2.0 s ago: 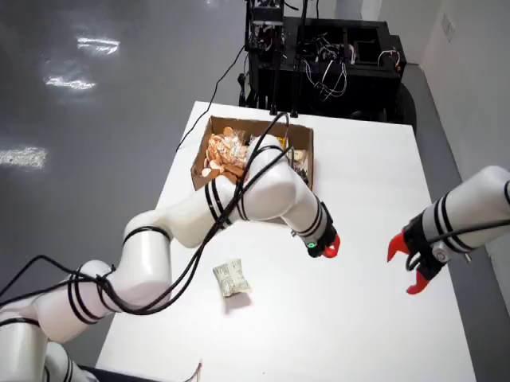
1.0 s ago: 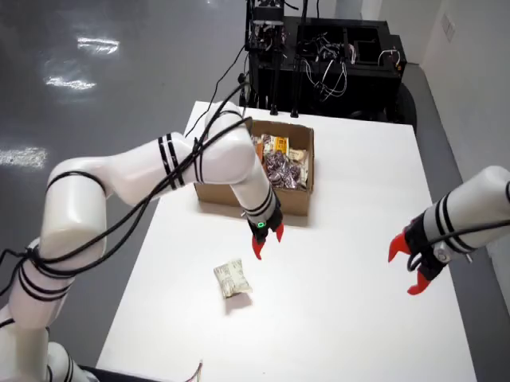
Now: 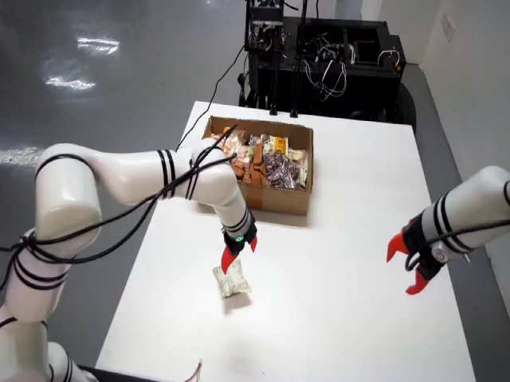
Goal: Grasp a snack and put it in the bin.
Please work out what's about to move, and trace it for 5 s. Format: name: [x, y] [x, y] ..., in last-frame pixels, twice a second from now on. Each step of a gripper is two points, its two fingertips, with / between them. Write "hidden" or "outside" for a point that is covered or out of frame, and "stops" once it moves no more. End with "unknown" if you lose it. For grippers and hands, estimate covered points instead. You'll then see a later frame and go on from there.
left gripper: [226, 275]/[253, 252] [227, 275]/[253, 254] [222, 279]/[248, 258] [224, 278]/[249, 256] [223, 278]/[247, 256] [221, 281]/[244, 260] [219, 287]/[242, 265] [220, 289]/[242, 268] [222, 291]/[245, 271] [228, 291]/[244, 275] [235, 285]/[243, 275]

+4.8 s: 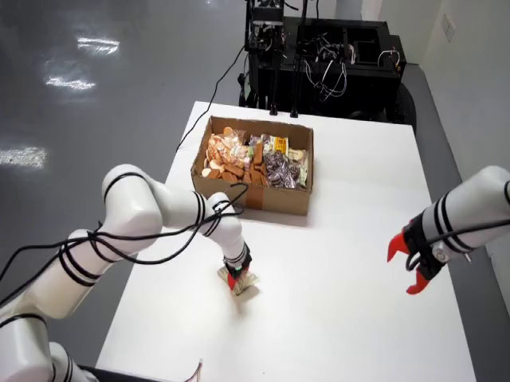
pale green snack packet: [237, 278] [242, 267] [255, 237] [267, 207] [276, 179] [271, 177] [267, 175] hidden hidden [267, 175] [267, 175]
left gripper: [232, 290]/[241, 279] [239, 278]/[245, 269] [252, 246]/[258, 238] [265, 214]/[270, 206] [273, 184]/[278, 177] [264, 168]/[275, 151] [260, 154]/[275, 133] [278, 179]/[286, 168] [295, 223]/[300, 219] [304, 273]/[307, 269] [301, 296]/[304, 292]

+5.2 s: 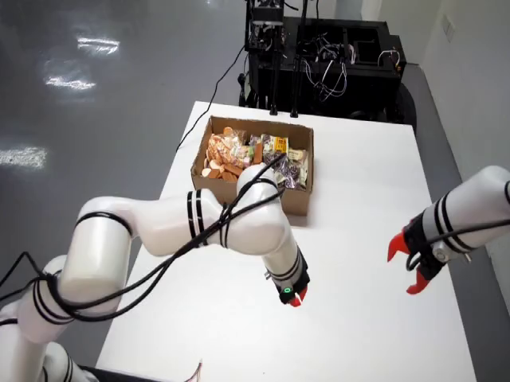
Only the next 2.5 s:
left gripper: [300, 305]/[303, 301] [303, 302]/[304, 299] [301, 289]/[303, 286] [299, 278]/[301, 274] [305, 261]/[307, 258] [330, 244]/[333, 240]

